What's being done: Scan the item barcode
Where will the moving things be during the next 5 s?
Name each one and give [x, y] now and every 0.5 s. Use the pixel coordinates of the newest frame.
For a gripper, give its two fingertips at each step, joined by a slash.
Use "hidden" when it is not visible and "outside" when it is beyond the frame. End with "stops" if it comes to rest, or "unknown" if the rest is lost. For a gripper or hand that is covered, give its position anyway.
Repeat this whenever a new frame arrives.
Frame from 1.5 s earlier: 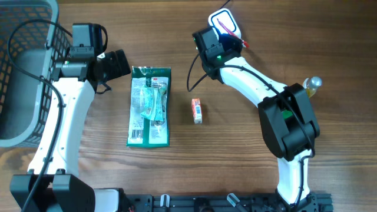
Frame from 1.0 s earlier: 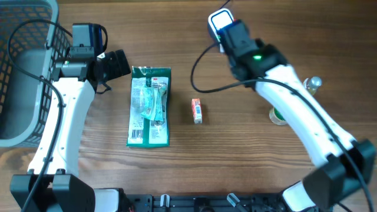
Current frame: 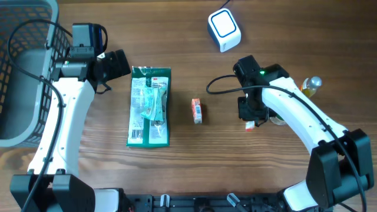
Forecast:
red stick sachet: [251, 110] [251, 111] [250, 113] [251, 113] [253, 113] [255, 114] [257, 115] [260, 117] stops
robot's right gripper: [251, 118]/[256, 118] [246, 111]/[246, 111] [241, 108]/[241, 108] [242, 107]/[242, 107] [247, 112]/[247, 112] [250, 114]/[250, 114] [247, 125]/[249, 125] [255, 128]/[256, 128] [238, 112]/[241, 113] [222, 109]/[234, 111] [208, 99]/[212, 100]

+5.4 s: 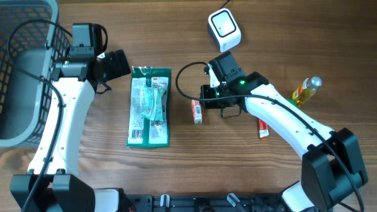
robot's right gripper: [201, 101]/[205, 101] [207, 98]/[211, 98] [208, 99]/[212, 99] [209, 103]/[212, 103] [209, 103]/[212, 103] [210, 102]/[212, 102] [210, 105]/[213, 105] [211, 104]/[212, 104] [211, 104]/[211, 104] [211, 104]/[211, 104] [207, 105]/[207, 105]

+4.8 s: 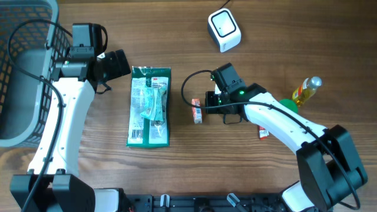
small red tissue pack: [197, 111] [197, 111] [197, 111] [197, 111] [196, 111] [194, 112] [189, 113] [185, 113] stops
robot's right gripper: [209, 104]/[209, 104] [204, 105]/[204, 105] [204, 105]/[205, 105] [206, 107]/[206, 107] [202, 107]/[202, 107] [199, 109]/[199, 109] [195, 110]/[200, 110] [195, 109]/[200, 109] [194, 111]/[198, 111] [190, 111]/[195, 111] [189, 113]/[193, 113]

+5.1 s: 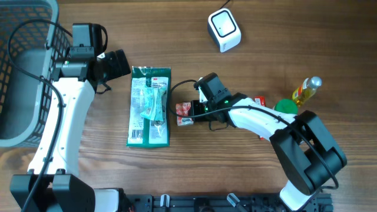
small red tissue pack: [184, 114] [184, 114] [185, 114] [189, 111] [195, 106] [202, 101] [209, 111] [216, 121] [219, 125] [217, 121] [216, 111]
robot's right gripper: [189, 113]/[193, 113] [188, 114]/[193, 114] [189, 114]/[191, 114] [200, 104]/[200, 104] [207, 96]/[207, 96] [211, 98]/[211, 99] [222, 102]/[222, 102] [230, 119]/[230, 119] [231, 122]/[231, 122] [231, 122]/[231, 122] [227, 105]/[227, 105]

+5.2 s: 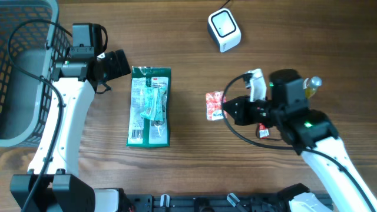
small red tissue pack: [216, 105] [218, 101] [223, 92] hidden hidden hidden hidden [257, 86] [255, 111] [256, 115] hidden
robot's right gripper: [224, 106]/[224, 106] [222, 113]/[222, 113] [235, 59]/[235, 59] [225, 26]/[225, 26] [223, 17]/[223, 17] [226, 21]/[226, 21] [237, 28]/[237, 28] [261, 80]/[261, 80] [248, 109]/[261, 107] [213, 106]/[241, 104] [168, 103]/[184, 101]

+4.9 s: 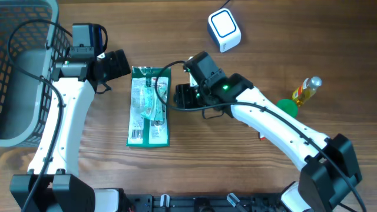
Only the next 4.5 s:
small teal packet: [154, 104] [154, 104] [154, 104] [153, 103] [157, 100] [169, 102] [181, 113] [183, 120] stops
robot's left gripper: [93, 74]/[122, 64] [93, 74]/[122, 64] [93, 74]/[122, 64] [93, 74]/[122, 64] [93, 74]/[122, 64] [93, 73]/[122, 64] [93, 74]/[122, 64] [93, 74]/[122, 64] [93, 73]/[122, 64] [122, 82]/[127, 80]
robot's right gripper: [173, 100]/[189, 98] [151, 113]/[166, 110] [154, 107]/[163, 106] [152, 105]/[162, 104] [157, 104]/[157, 104] [176, 102]/[176, 102] [189, 117]/[190, 117] [187, 120]/[187, 120] [181, 118]/[193, 122] [187, 111]/[200, 114]

